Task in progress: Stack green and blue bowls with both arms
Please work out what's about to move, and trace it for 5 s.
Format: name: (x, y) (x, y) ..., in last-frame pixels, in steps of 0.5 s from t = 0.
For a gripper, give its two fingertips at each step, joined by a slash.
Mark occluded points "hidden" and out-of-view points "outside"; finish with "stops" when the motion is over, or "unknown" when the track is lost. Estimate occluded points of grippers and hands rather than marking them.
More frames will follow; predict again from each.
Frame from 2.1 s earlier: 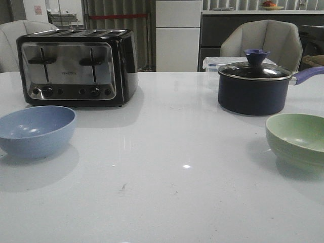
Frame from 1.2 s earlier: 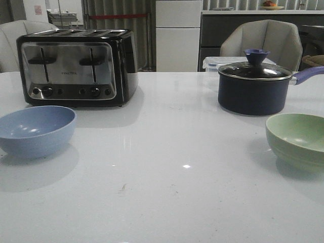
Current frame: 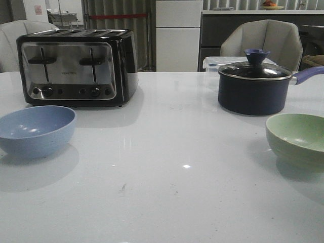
green bowl: (307, 142) (307, 142) (307, 142) (307, 142) (307, 142) (307, 142) (297, 135) (214, 127) (155, 149) (154, 155) (154, 155)
robot's right gripper: outside outside outside outside outside outside outside (224, 116)/(233, 115) (178, 148)/(187, 146) (166, 114)/(188, 112) (208, 82)/(233, 76)

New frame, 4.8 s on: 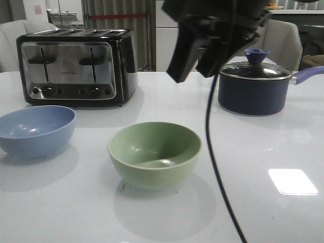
blue bowl: (35, 132) (35, 132) (35, 132) (35, 132) (35, 131) (34, 106) (87, 120) (141, 134) (159, 144) stops
robot's left gripper: outside outside outside outside/(3, 108) outside/(17, 136) (2, 100)/(9, 100) (93, 71)/(99, 71) (128, 124)/(134, 125) (123, 133)/(140, 137) (98, 64)/(117, 67) outside/(5, 59)
robot's right gripper: (177, 80)/(201, 75) (269, 109)/(295, 99) (293, 104)/(318, 93) (290, 100)/(315, 90) (289, 99)/(315, 89) (289, 99)/(315, 89) (289, 99)/(315, 89) (289, 99)/(315, 89) (289, 99)/(315, 89) (313, 95)/outside outside

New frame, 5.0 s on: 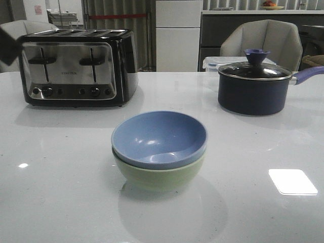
robot's left gripper: outside/(6, 59) outside outside outside outside outside outside outside stops

